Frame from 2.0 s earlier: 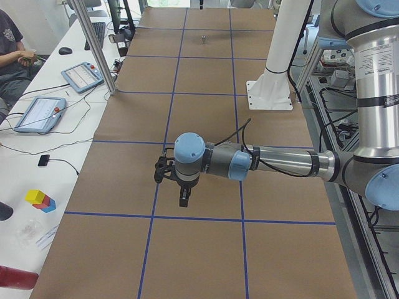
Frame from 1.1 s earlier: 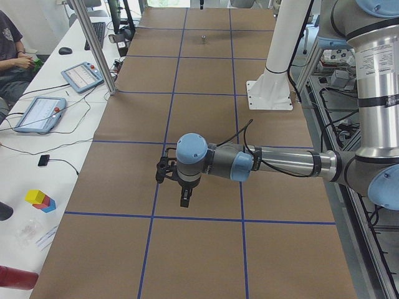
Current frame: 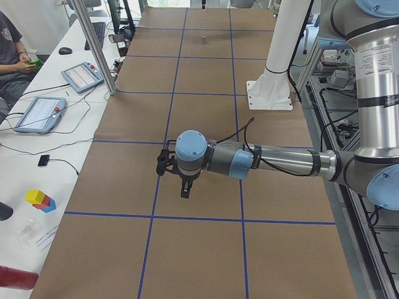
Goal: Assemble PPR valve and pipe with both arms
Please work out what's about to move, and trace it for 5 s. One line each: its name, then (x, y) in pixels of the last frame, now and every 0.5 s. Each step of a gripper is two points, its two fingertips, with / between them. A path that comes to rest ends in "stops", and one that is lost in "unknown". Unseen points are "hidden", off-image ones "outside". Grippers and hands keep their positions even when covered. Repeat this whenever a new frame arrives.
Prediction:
white PPR valve with brass fitting: hidden hidden (199, 164) (199, 164) (199, 164) (199, 164) (199, 164) (198, 162) (195, 149) (192, 137) (190, 122)
robot's left gripper: (186, 192)/(191, 171) (185, 188)/(188, 166) (186, 185)/(190, 165) (189, 171)/(192, 154) (194, 163)/(196, 147) (195, 165)/(197, 151) (197, 167)/(199, 153) (198, 168)/(199, 155) (198, 165)/(199, 158) (197, 152)/(198, 145) (189, 117)/(191, 110)

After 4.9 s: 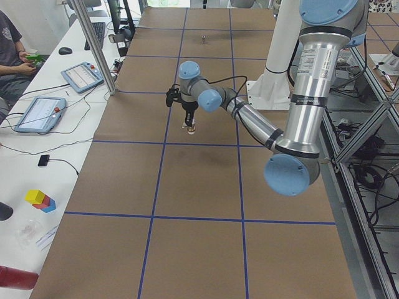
white PPR valve with brass fitting: (190, 127) (188, 101) (187, 86) (186, 86) (186, 87) stops
robot's left gripper: (190, 125)/(192, 119) (189, 94)/(190, 89) (185, 81)/(186, 76) (184, 83)/(185, 78) (186, 84)/(186, 80) (186, 86)/(187, 81) (186, 86)/(187, 81) (186, 86)/(187, 82) (187, 86)/(188, 82) (186, 87)/(188, 79) (188, 88)/(190, 77)
robot's right gripper: (205, 9)/(205, 4) (206, 10)/(205, 6) (206, 10)/(204, 6) (206, 11)/(204, 6) (206, 11)/(204, 6) (205, 11)/(204, 6) (205, 11)/(204, 6) (205, 11)/(204, 6) (205, 11)/(204, 6) (205, 11)/(204, 7) (204, 17)/(203, 12)

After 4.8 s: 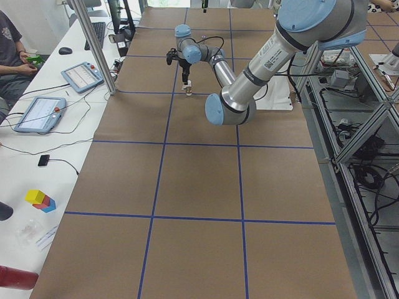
robot's left gripper: (186, 85)/(188, 75) (191, 96)/(193, 85) (192, 104)/(195, 92) (192, 105)/(195, 93) (192, 105)/(195, 93) (192, 105)/(195, 93) (192, 105)/(195, 93) (192, 105)/(195, 93) (191, 104)/(195, 93) (190, 105)/(193, 93) (187, 113)/(192, 102)
robot's right gripper: (205, 13)/(204, 8) (202, 22)/(202, 17) (203, 32)/(203, 27) (204, 37)/(204, 31) (203, 40)/(203, 35) (204, 40)/(203, 36) (204, 40)/(203, 36) (204, 40)/(204, 37) (203, 39)/(203, 38) (190, 43)/(190, 41) (184, 55)/(185, 53)

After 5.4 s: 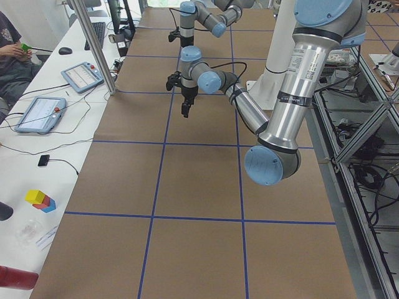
robot's right gripper: (186, 67)/(187, 65) (188, 74)/(190, 72) (187, 77)/(188, 75) stops

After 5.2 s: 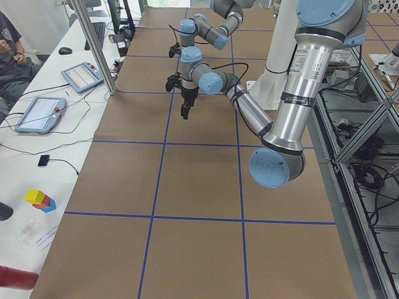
robot's left gripper: (185, 119)/(191, 107) (186, 117)/(192, 105) (187, 116)/(193, 104) (188, 115)/(194, 103) (188, 118)/(194, 105) (185, 133)/(193, 119) (183, 159)/(192, 142) (184, 178)/(192, 159) (181, 202)/(189, 181) stops
robot's right gripper: (187, 80)/(188, 77) (187, 80)/(188, 77) (186, 81)/(189, 76) (184, 76)/(188, 69) (189, 56)/(193, 49) (193, 35)/(194, 28) (193, 15)/(192, 9) (197, 8)/(196, 3) stops

